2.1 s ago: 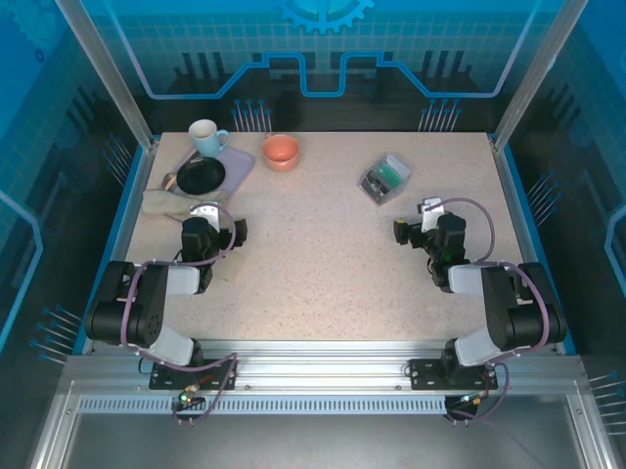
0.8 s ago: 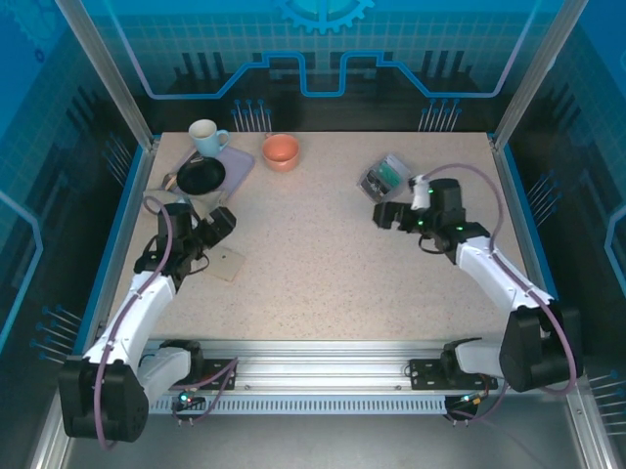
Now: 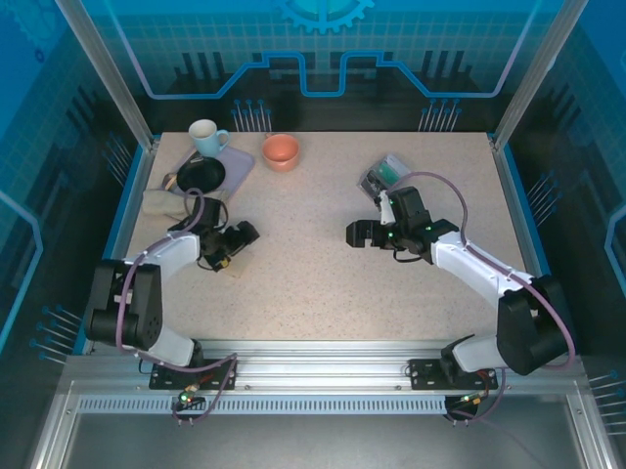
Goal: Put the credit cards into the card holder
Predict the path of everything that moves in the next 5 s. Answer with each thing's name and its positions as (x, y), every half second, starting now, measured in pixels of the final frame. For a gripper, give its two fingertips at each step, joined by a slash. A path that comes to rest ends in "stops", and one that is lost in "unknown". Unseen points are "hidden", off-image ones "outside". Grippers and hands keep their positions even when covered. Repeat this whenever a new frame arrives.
beige card holder wallet: (231, 261) (325, 270) (329, 270) (330, 270) (331, 270) (333, 269) stops
robot's left gripper: (230, 259)/(254, 240) (317, 257)/(340, 253) (276, 262)/(291, 247) (303, 270)/(316, 259) (314, 269)/(321, 263) (318, 265)/(321, 263) (311, 269)/(321, 262) (318, 268)/(323, 264) (323, 259)/(323, 259) stops
robot's right gripper: (350, 235)/(379, 236) (360, 242)/(383, 247) (328, 252)/(335, 254) (335, 264)/(340, 265) (337, 264)/(342, 265) (337, 264)/(343, 265) (337, 264)/(343, 265) (337, 263)/(343, 265) (341, 260)/(348, 261) (331, 262)/(344, 263) (344, 263)/(353, 263)

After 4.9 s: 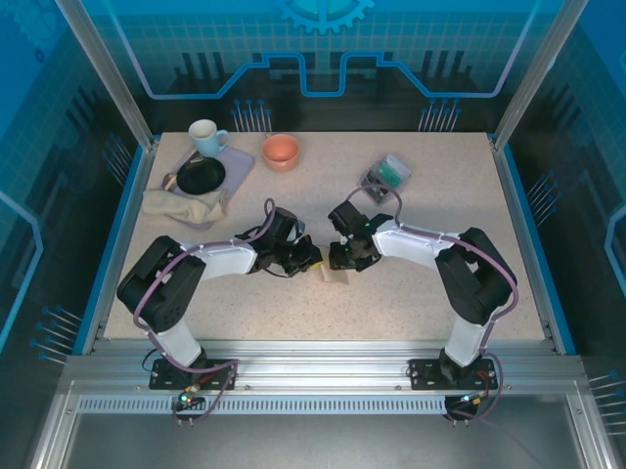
beige card holder wallet: (333, 265) (328, 266) (327, 268) (325, 272) (323, 275) stops
clear plastic box of cards: (384, 179) (384, 179) (384, 179) (384, 179) (384, 179) (384, 179) (384, 179) (377, 184) (357, 197) (338, 211) (329, 222)
black credit card: (374, 187) (374, 187) (374, 187) (374, 187) (374, 187) (374, 187) (374, 187) (366, 191) (346, 201) (326, 212) (317, 221)
robot's left gripper: (321, 261)/(321, 261) (316, 262)/(316, 262) (315, 264)/(316, 264) (312, 269)/(313, 269) (301, 274)/(314, 268) (293, 267)/(311, 260) (297, 257)/(316, 250) (297, 258)/(315, 251) (291, 255)/(310, 247) (294, 222)/(302, 216) (306, 225)/(311, 221)
robot's right gripper: (338, 265)/(347, 264) (357, 260)/(370, 261) (332, 267)/(346, 266) (355, 268)/(367, 268) (370, 214)/(388, 217) (402, 178)/(418, 187) (392, 148)/(411, 163) (375, 157)/(389, 170) (343, 196)/(355, 202) (328, 208)/(341, 212) (326, 194)/(341, 201)

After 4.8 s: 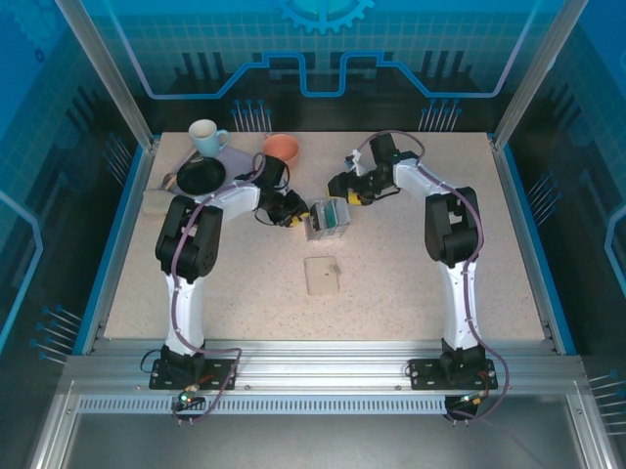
clear plastic box of cards: (327, 219) (334, 227) (341, 236) (345, 237) (345, 235) (345, 235) (345, 235) (349, 235) (352, 234) (353, 234) (360, 233)
black credit card: (314, 218) (321, 227) (327, 236) (331, 238) (332, 236) (332, 236) (333, 236) (337, 235) (340, 234) (341, 234) (343, 229)
robot's left gripper: (301, 221)/(306, 216) (317, 241)/(322, 237) (314, 244)/(319, 239) (317, 237)/(324, 232) (300, 239)/(306, 234) (288, 244)/(295, 237) stops
robot's right gripper: (327, 196)/(343, 202) (327, 201)/(343, 208) (336, 213)/(351, 219) (352, 213)/(375, 216) (329, 223)/(342, 219) (331, 235)/(342, 231) (331, 236)/(345, 231) (338, 232)/(348, 227) (340, 231)/(348, 227) (342, 229)/(347, 227) (342, 225)/(344, 225)

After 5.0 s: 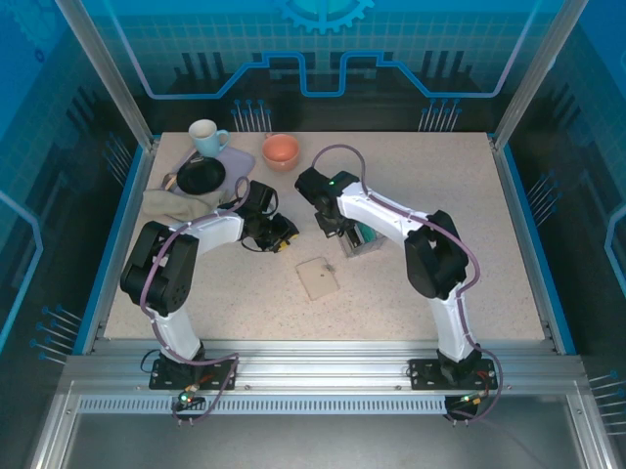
beige card holder wallet: (318, 278) (318, 278) (318, 278) (318, 278) (318, 278) (318, 278) (322, 276) (326, 273) (324, 278) (324, 286) (324, 290)
black credit card: (343, 229) (341, 219) (337, 209) (333, 200) (330, 210) (326, 251) (330, 270) (341, 268) (346, 280) (346, 287) (346, 287)
robot's left gripper: (288, 243)/(295, 237) (295, 233)/(306, 221) (323, 209)/(328, 199) (329, 201)/(329, 201) (323, 211)/(328, 203) (273, 268)/(289, 254) (281, 275)/(296, 264) (299, 270)/(315, 261) (303, 270)/(320, 261) (301, 278)/(318, 271) (303, 280)/(317, 275)
robot's right gripper: (343, 226)/(344, 225) (344, 214)/(345, 213) (338, 194)/(339, 194) (339, 193)/(341, 195) (339, 198)/(340, 199) (322, 260)/(322, 260) (332, 261)/(332, 261) (342, 262)/(343, 261) (349, 274)/(349, 274) (348, 285)/(349, 285) (348, 281)/(350, 281)

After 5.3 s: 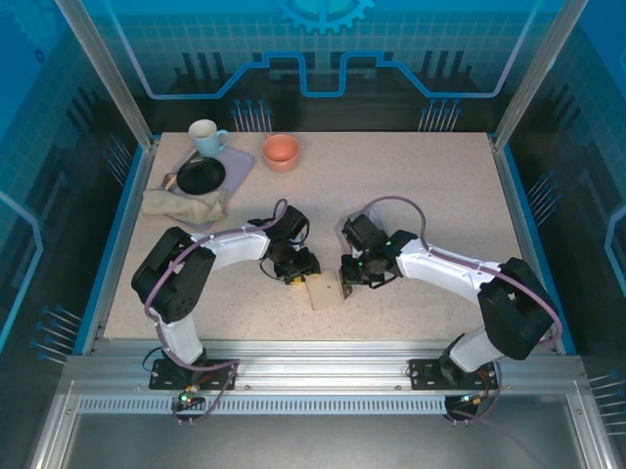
black credit card: (345, 283) (340, 284) (334, 283) (327, 281) (323, 278) (321, 278) (321, 278) (323, 279) (326, 280) stops
robot's left gripper: (304, 281)/(316, 276) (303, 280)/(318, 275) (296, 274)/(317, 267) (292, 275)/(314, 266) (296, 281)/(319, 273) (300, 281)/(320, 274) (310, 278)/(313, 277) (310, 275)/(310, 275) (318, 272)/(318, 272) (306, 274)/(306, 274) (301, 278)/(301, 278)
robot's right gripper: (347, 278)/(349, 278) (342, 279)/(343, 279) (335, 280)/(337, 280) (330, 278)/(331, 278) (326, 274)/(326, 275) (324, 274)/(325, 274) (323, 275)/(323, 276) (315, 272)/(316, 272) (329, 276)/(330, 276) stops

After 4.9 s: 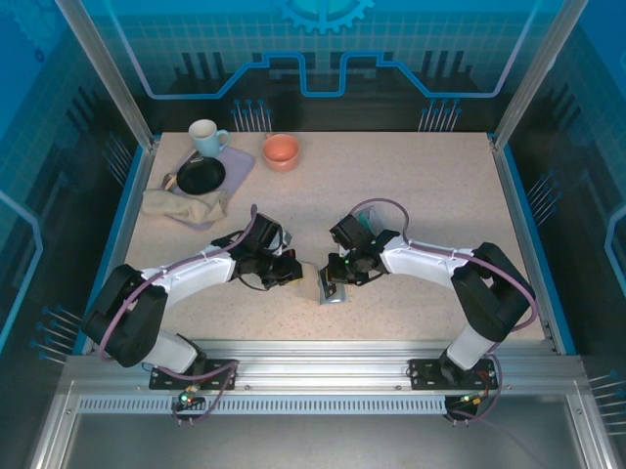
black credit card: (328, 282) (332, 280) (347, 278) (350, 281) (355, 281) (355, 280) (352, 282) (346, 281) (340, 276) (343, 275) (347, 273)
robot's right gripper: (332, 278)/(333, 278) (334, 276)/(335, 276) (351, 272)/(352, 272) (354, 277)/(355, 277) (354, 276)/(356, 276) (356, 273)/(358, 273) (354, 276)/(356, 277) (348, 276)/(350, 276) (327, 275)/(329, 275) (326, 278)/(327, 279) (328, 274)/(329, 274)

